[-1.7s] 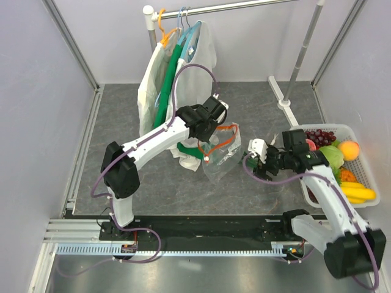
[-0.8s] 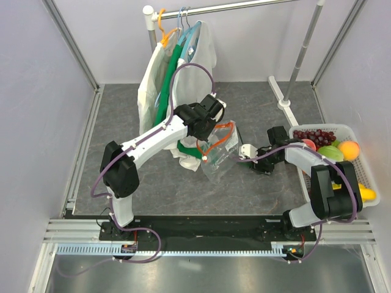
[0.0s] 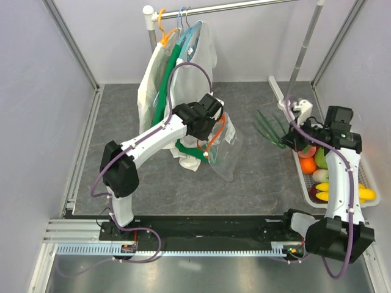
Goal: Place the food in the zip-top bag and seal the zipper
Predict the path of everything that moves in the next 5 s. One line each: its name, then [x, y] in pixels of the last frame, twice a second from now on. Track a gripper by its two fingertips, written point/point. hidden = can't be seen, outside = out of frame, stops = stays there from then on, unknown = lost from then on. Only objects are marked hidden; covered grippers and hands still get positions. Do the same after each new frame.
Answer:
clear zip-top bag with orange zipper: [222, 145] [226, 148] [232, 150] [237, 152] [237, 152] [238, 155] [239, 155] [233, 150] [228, 147] [227, 146] [230, 148]
green onion bunch: [272, 131] [287, 101] [287, 82] [257, 87] [250, 105] [247, 115] [243, 126] [238, 139] [232, 148] [226, 153] [229, 155]
robot's left gripper: [202, 137]/[202, 137] [209, 134]/[209, 134] [221, 141]/[221, 141] [224, 142]/[224, 142] [224, 141]/[224, 141] [230, 142]/[230, 142] [231, 143]/[231, 143] [231, 140]/[231, 140] [230, 136]/[230, 136] [228, 136]/[228, 136] [225, 141]/[225, 141]
robot's right gripper: [280, 140]/[280, 140] [284, 108]/[284, 108] [289, 89]/[289, 89] [247, 97]/[247, 97] [245, 115]/[245, 115] [245, 127]/[245, 127] [238, 138]/[243, 136] [241, 142]/[253, 135] [246, 151]/[258, 148] [238, 158]/[238, 158] [236, 151]/[247, 153]

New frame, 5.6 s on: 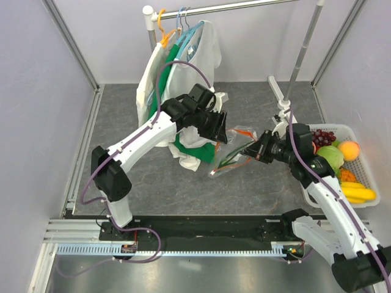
clear zip-top bag with orange zipper: [233, 150] [236, 153] [238, 152] [240, 150] [242, 151] [240, 151] [240, 151] [240, 151] [239, 151] [239, 150] [236, 148]
green cabbage: [329, 158] [329, 158] [329, 158] [329, 158] [329, 158] [329, 158] [329, 158] [329, 158] [329, 153] [322, 133] [272, 136]
robot's left gripper: [219, 140]/[227, 142] [220, 151]/[220, 151] [226, 149]/[226, 149] [237, 141]/[237, 141] [236, 144]/[236, 144] [235, 143]/[235, 143] [235, 143]/[235, 143] [235, 143]/[235, 143] [234, 142]/[234, 142] [233, 141]/[233, 141] [231, 139]/[231, 139]
robot's right gripper: [241, 151]/[241, 151] [248, 154]/[248, 154] [251, 139]/[255, 138] [273, 131]/[289, 118] [314, 162]/[325, 141] [319, 153]/[335, 140] [323, 165]/[337, 151] [324, 167]/[338, 153] [326, 162]/[338, 151] [316, 135]/[329, 124] [251, 138]/[256, 130]

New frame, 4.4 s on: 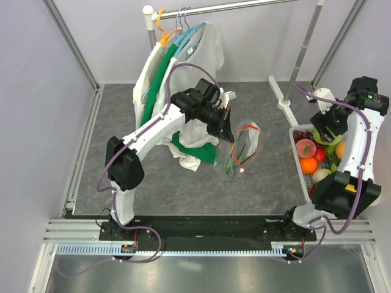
clear zip-top bag with orange zipper: [239, 150] [236, 148] [236, 147] [236, 148] [236, 149] [238, 146] [232, 145] stops
green onion bunch: [235, 157] [232, 157] [231, 157] [230, 156] [231, 156] [229, 154] [224, 156] stops
green cabbage: [327, 132] [277, 136] [240, 141] [233, 151] [236, 153] [235, 154] [227, 152] stops
robot's left gripper: [233, 142]/[233, 142] [232, 140]/[232, 140] [227, 136]/[227, 136] [228, 136]/[228, 136] [227, 136]/[227, 136] [223, 128]/[223, 128] [221, 129]/[221, 129] [221, 133]/[221, 133] [222, 137]/[222, 137] stops
robot's right gripper: [322, 139]/[335, 127] [257, 132]/[263, 123] [239, 147]/[248, 135] [249, 138]/[263, 129] [259, 155]/[260, 155] [264, 145]/[264, 145] [272, 125]/[288, 115] [319, 165]/[333, 144] [336, 195]/[344, 172] [339, 206]/[342, 183] [342, 205]/[342, 183]

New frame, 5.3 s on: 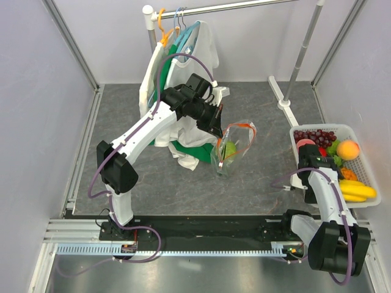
yellow banana bunch: [346, 190] [348, 191] [351, 178] [350, 159] hidden [246, 128] [240, 136] [240, 142] [239, 154] hidden hidden
robot's right gripper: [342, 203]/[342, 180] [341, 201]/[340, 184] [346, 188]/[346, 171] [344, 162]/[346, 145] [310, 118]/[319, 101] [265, 124]/[272, 108] [249, 151]/[249, 133] [254, 146]/[253, 129] [250, 157]/[245, 141] [245, 151]/[239, 136] [243, 147]/[239, 124]

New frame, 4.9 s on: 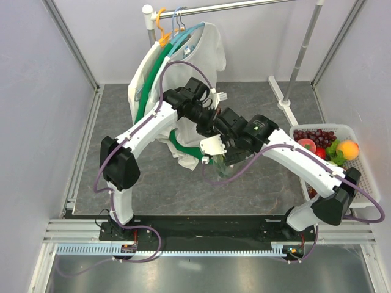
clear zip-top bag with orange zipper: [233, 151] [235, 151] [237, 152] [246, 153] [241, 153] stops
green onion bunch: [224, 158] [224, 157] [226, 156] [235, 154] [229, 156] stops
green cabbage: hidden [230, 151] [232, 153] [243, 157] [234, 155] stops
yellow banana bunch: hidden [235, 156] [238, 157] [250, 161] [241, 162] stops
white radish with green leaves: [326, 170] [326, 170] [326, 170] [326, 170] [326, 170] [326, 170] [326, 170] [325, 171] [304, 148] [278, 119] [241, 128]
robot's left gripper: [222, 142]/[222, 142] [220, 140]/[220, 140] [223, 144]/[223, 144] [230, 134]/[230, 134] [224, 136]/[224, 136] stops
robot's right gripper: [244, 149]/[237, 127] [255, 140]/[270, 121] [262, 148]/[263, 147] [267, 138]/[267, 138] [262, 140]/[277, 131] [322, 139]/[343, 139] [323, 163]/[342, 169] [327, 161]/[338, 165] [342, 143]/[342, 143] [309, 94]/[309, 94] [246, 106]/[246, 106]

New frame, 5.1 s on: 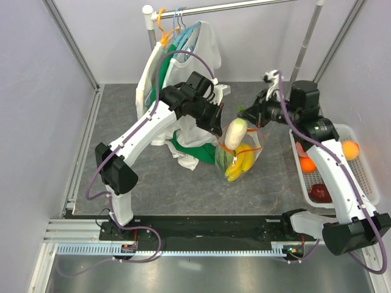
white radish with green leaves: [236, 131] [240, 144] [241, 149] [241, 150] [241, 150] [241, 150] [241, 150] [241, 150] [242, 152] [243, 155] [244, 155]
pink peach: [305, 148] [305, 148] [305, 148] [305, 148] [305, 148] [306, 148] [314, 132] [248, 124] [230, 139] [230, 145] [232, 144]
robot's right gripper: [239, 114]/[239, 114] [238, 128]/[238, 128] [239, 129]/[255, 108] [294, 127]/[314, 126] [302, 141]/[322, 142] [297, 147]/[314, 150] [307, 133]/[321, 135] [245, 124]/[253, 118] [226, 145]/[235, 137] [225, 150]/[238, 138] [252, 133]/[265, 124]

